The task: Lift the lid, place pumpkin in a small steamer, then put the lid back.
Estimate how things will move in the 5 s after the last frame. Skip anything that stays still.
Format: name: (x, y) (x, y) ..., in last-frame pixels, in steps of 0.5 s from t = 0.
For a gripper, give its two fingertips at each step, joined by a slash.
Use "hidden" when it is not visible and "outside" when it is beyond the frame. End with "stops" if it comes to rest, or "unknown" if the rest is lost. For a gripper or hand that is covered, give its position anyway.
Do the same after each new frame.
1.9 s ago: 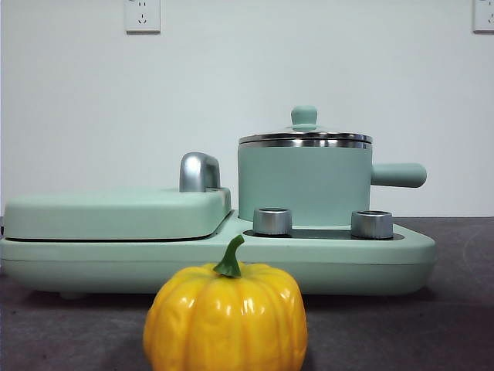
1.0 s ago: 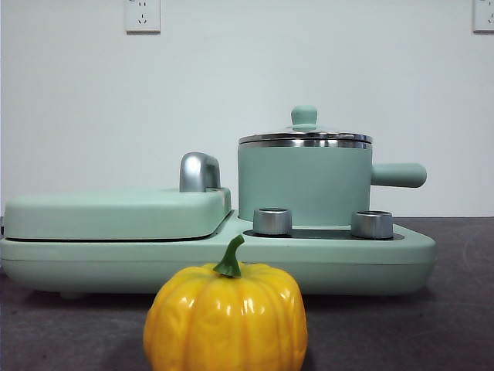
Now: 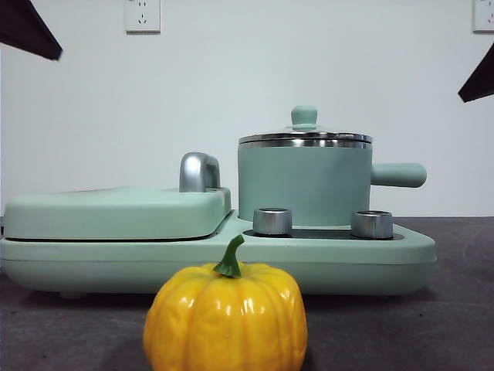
glass lid with mint green knob: (305, 131) (305, 131) (305, 131) (305, 131) (305, 131) (305, 131) (305, 131) (305, 131) (305, 130) (304, 127) (294, 95)
left gripper: (60, 53)/(56, 58) (81, 55)/(63, 61) (130, 27)/(109, 35) (205, 55)/(182, 64) (265, 75)/(241, 84) (304, 85)/(279, 93) (325, 100)/(299, 107) (324, 116)/(297, 121) (321, 118)/(304, 122) (321, 114)/(304, 118) (309, 77)/(293, 82)
right gripper: (460, 95)/(465, 100) (441, 97)/(465, 94) (440, 96)/(466, 94) (437, 91)/(463, 89) stops

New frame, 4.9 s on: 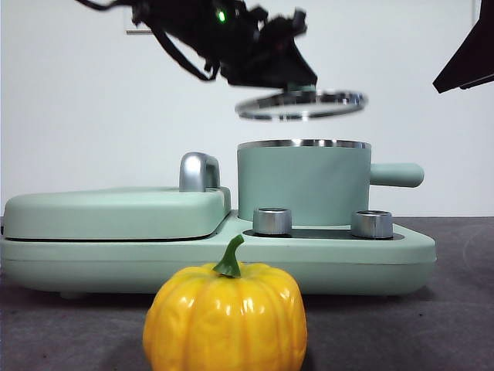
glass lid with mint green knob: (301, 99) (245, 71) (160, 50) (83, 50) (64, 29) (62, 34) stops
small orange pumpkin: (225, 321) (225, 321) (225, 321) (225, 321) (225, 321) (225, 321) (224, 321) (230, 316) (281, 239) (366, 107) (386, 67)
left gripper: (316, 80)/(299, 86) (262, 50)/(244, 54) (179, 23)/(159, 28) (105, 22)/(83, 27) (85, 2)/(60, 7) (83, 8)/(57, 12) (81, 11)/(56, 15) stops
right gripper: (436, 88)/(462, 87) (436, 88)/(462, 87) (423, 90)/(447, 90) (389, 82)/(408, 87) (337, 145)/(354, 154) (282, 226)/(312, 213) (237, 299)/(278, 269) (229, 321)/(275, 285) (272, 223)/(332, 204) (343, 79)/(422, 78) (359, 42)/(434, 44)

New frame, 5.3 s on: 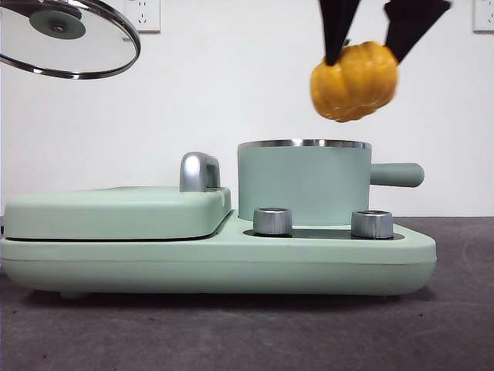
glass lid with mint green knob: (60, 37) (59, 39) (59, 39) (58, 40) (57, 41) (56, 43) (59, 42) (84, 36) (158, 42) (237, 61) (273, 93)
small orange pumpkin: (354, 81) (318, 125) hidden hidden hidden hidden hidden hidden hidden hidden hidden
left gripper: (81, 12)/(56, 16) (79, 15)/(54, 19) (79, 15)/(54, 19) (79, 16)/(53, 19) (79, 18)/(52, 21) (77, 21)/(51, 24) (81, 19)/(55, 22) (108, 11)/(83, 15) (179, 15)/(157, 20) (251, 33)/(233, 39) (288, 71)/(271, 77)
right gripper: (330, 63)/(394, 64) (297, 111)/(350, 111) (283, 161)/(330, 160) (275, 159)/(320, 161) (265, 130)/(311, 135) (278, 79)/(318, 86) (305, 60)/(348, 71) (380, 48)/(428, 64) (426, 18)/(470, 30) (448, 0)/(487, 2) (455, 0)/(492, 2)

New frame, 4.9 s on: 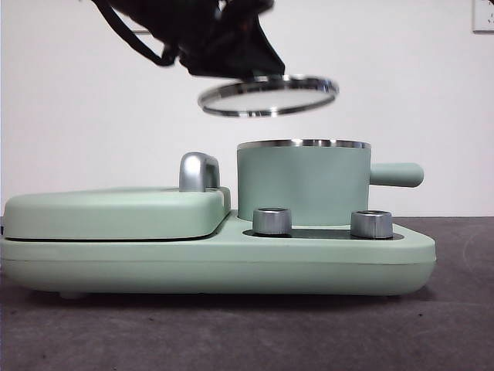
glass lid with mint green knob: (268, 92) (294, 96) (301, 115) (301, 121) (304, 127) (309, 129) (304, 129) stops
left gripper: (283, 70)/(266, 76) (308, 76)/(291, 82) (317, 97)/(300, 101) (317, 103)/(300, 107) (320, 112)/(303, 116) (324, 115)/(307, 119) (320, 116)/(303, 119) (320, 111)/(303, 115) (319, 113)/(302, 117) (318, 114)/(301, 118) (320, 118)/(301, 122)

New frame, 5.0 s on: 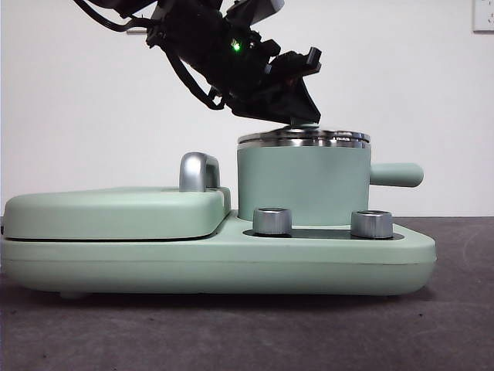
left gripper: (320, 118)/(302, 122) (320, 119)/(291, 124) (222, 74)/(189, 92) (106, 72)/(71, 93) (38, 59)/(19, 73) (19, 46)/(15, 54) (3, 31)/(0, 39) outside outside outside outside
right gripper: outside outside outside (452, 58)/(491, 72) (447, 80)/(472, 89) (444, 73)/(454, 77) (440, 69)/(449, 74) (435, 65)/(444, 69) (435, 63)/(445, 68) (439, 61)/(448, 65) (480, 77)/(486, 81)

